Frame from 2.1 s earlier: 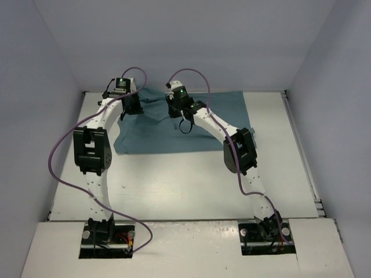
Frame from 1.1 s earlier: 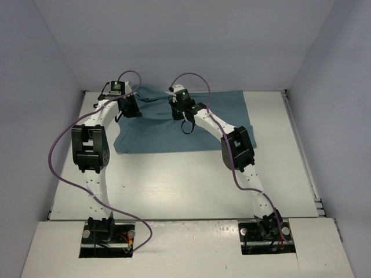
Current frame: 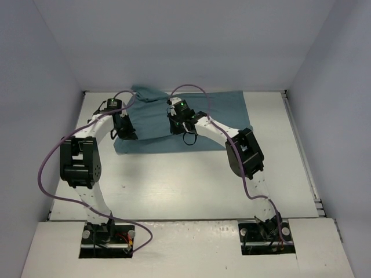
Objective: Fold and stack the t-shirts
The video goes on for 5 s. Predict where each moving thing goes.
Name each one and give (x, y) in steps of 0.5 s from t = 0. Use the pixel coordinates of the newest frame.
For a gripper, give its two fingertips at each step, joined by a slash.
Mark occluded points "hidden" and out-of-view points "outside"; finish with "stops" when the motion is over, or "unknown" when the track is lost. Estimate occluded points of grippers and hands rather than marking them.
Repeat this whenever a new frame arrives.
teal t-shirt: (184, 122) (184, 122) (184, 122) (184, 122) (184, 122) (184, 122) (184, 129) (183, 136) stops
robot's left gripper: (136, 138)/(137, 137) (131, 142)/(140, 138) (124, 142)/(131, 139) (124, 147)/(128, 146) (117, 152)/(120, 151) (111, 148)/(116, 146) (128, 145)/(133, 143) (124, 157)/(128, 156) (116, 172)/(122, 170) (115, 113)/(121, 109) (122, 114)/(128, 111)
robot's right gripper: (171, 132)/(172, 131) (173, 139)/(178, 137) (227, 122)/(234, 123) (243, 141)/(245, 141) (250, 142)/(251, 142) (251, 140)/(253, 140) (243, 139)/(248, 141) (244, 149)/(249, 151) (249, 160)/(255, 164) (243, 104)/(250, 106) (236, 104)/(243, 105)

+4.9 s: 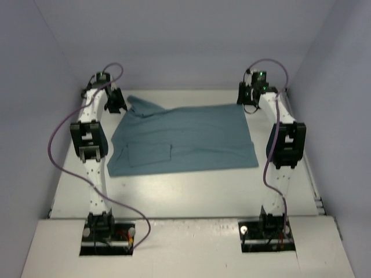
robot's left gripper: (121, 114)/(127, 112) (123, 110)/(129, 105) (126, 111)/(133, 106) (124, 114)/(130, 111) (127, 115)/(131, 113) (129, 115)/(131, 114) (130, 115)/(131, 114) (130, 114)/(131, 114) (129, 114)/(131, 113) (127, 108)/(128, 107) (126, 107)/(127, 107)

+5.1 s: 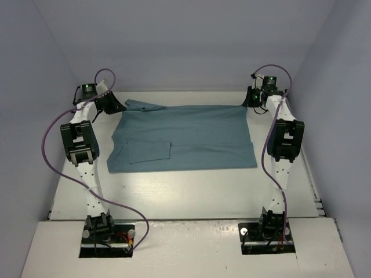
teal t-shirt: (183, 137) (183, 137) (182, 141) (182, 144) (182, 145) stops
robot's left gripper: (125, 109)/(126, 109) (124, 105)/(125, 104) (123, 113)/(124, 112) (121, 120)/(122, 120) (122, 128)/(123, 128) (122, 133)/(123, 132) (118, 128)/(120, 128) (117, 141)/(122, 139) (110, 128)/(117, 126) (120, 117)/(129, 115) (129, 123)/(138, 120)
robot's right gripper: (243, 105)/(244, 106) (245, 102)/(246, 102) (244, 114)/(245, 114) (246, 116)/(248, 116) (248, 122)/(249, 122) (248, 127)/(249, 128) (250, 126)/(252, 126) (250, 134)/(252, 135) (252, 131)/(258, 133) (221, 122)/(230, 121) (165, 126)/(174, 117)

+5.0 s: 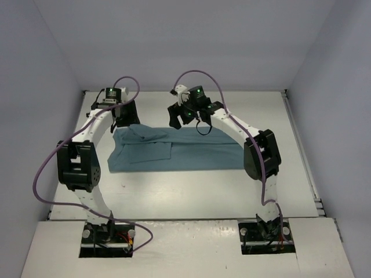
robot's left gripper: (130, 125)/(139, 123) (126, 120)/(135, 118) (120, 123)/(128, 120) (126, 124)/(132, 122) (130, 110)/(131, 109) (135, 93)/(136, 92) (134, 105)/(135, 104) (126, 116)/(127, 115) (125, 135)/(126, 134) (126, 162)/(127, 161) (129, 167)/(130, 166)
robot's right gripper: (170, 125)/(180, 117) (147, 138)/(154, 129) (142, 139)/(146, 131) (144, 138)/(146, 135) (148, 124)/(148, 122) (160, 102)/(161, 101) (161, 118)/(162, 117) (155, 120)/(156, 118) (156, 144)/(156, 143) (157, 152)/(157, 151) (159, 156)/(160, 154)

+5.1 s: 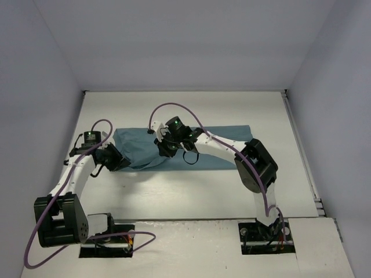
robot's left gripper: (129, 164)/(129, 163) (128, 142)/(129, 141) (128, 130)/(132, 126) (120, 137)/(127, 132) (119, 149)/(127, 145) (124, 152)/(129, 150) (125, 150)/(126, 149) (125, 156)/(126, 155) stops
robot's right gripper: (160, 154)/(161, 153) (161, 136)/(162, 135) (162, 137)/(166, 134) (165, 136)/(171, 131) (165, 153)/(169, 149) (164, 153)/(166, 151) (171, 155)/(171, 154) (168, 154)/(171, 150) (161, 153)/(164, 149) (164, 156)/(167, 153) (169, 157)/(170, 156)

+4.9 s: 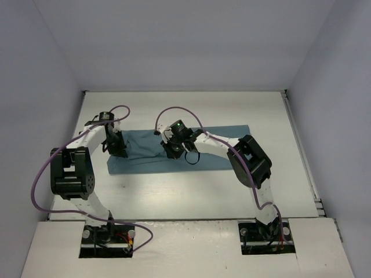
robot's left gripper: (125, 156)/(126, 156) (125, 156)/(126, 156) (125, 156)/(126, 156) (125, 156)/(126, 156) (123, 160)/(124, 160) (117, 142)/(124, 140) (131, 154)/(136, 152) (131, 154)/(136, 153) (131, 158)/(136, 156) (129, 153)/(136, 151) (133, 140)/(140, 138)
robot's right gripper: (168, 157)/(169, 156) (168, 159)/(171, 155) (161, 154)/(164, 150) (164, 155)/(165, 153) (167, 158)/(169, 154) (162, 134)/(166, 129) (159, 142)/(163, 139) (161, 143)/(162, 143) (163, 135)/(164, 135) (168, 144)/(173, 138) (189, 126)/(198, 121)

